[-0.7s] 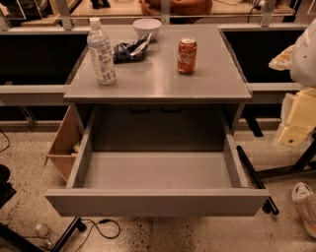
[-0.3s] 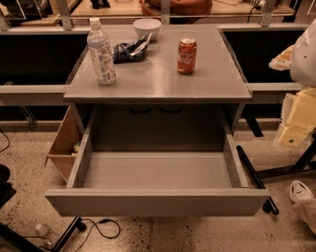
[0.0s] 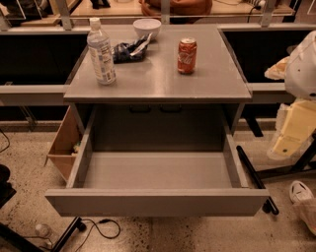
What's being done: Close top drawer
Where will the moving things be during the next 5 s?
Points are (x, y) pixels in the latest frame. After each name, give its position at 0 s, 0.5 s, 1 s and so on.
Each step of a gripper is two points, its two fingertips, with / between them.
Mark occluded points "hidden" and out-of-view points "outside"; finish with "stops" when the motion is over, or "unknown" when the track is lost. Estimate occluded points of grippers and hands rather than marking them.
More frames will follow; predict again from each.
grey top drawer: (158, 160) (158, 160) (158, 160) (158, 160) (158, 160) (158, 159) (158, 157) (158, 153) (158, 148) (158, 139) (158, 133)
robot gripper with yellow fingers: (265, 74)/(271, 156) (259, 119)/(259, 171) (251, 168)/(249, 193) (239, 208)/(238, 216) (224, 228)/(224, 235) (215, 214)/(214, 220) (211, 206)/(210, 212) (206, 201)/(206, 207) (202, 191)/(201, 197) (199, 180)/(198, 186) (194, 164)/(193, 169)

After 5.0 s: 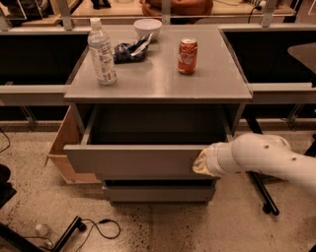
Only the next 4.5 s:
grey top drawer: (158, 133) (158, 128) (157, 124) (157, 122) (157, 122) (157, 120) (157, 117) stops
robot gripper with yellow fingers: (194, 164)/(193, 169) (192, 154)/(191, 159) (190, 149)/(190, 155) (189, 148)/(189, 154) (189, 147)/(189, 155) (189, 138)/(191, 170) (191, 128)/(194, 178) (189, 135)/(191, 169) (199, 139)/(200, 156) (210, 140)/(210, 147)

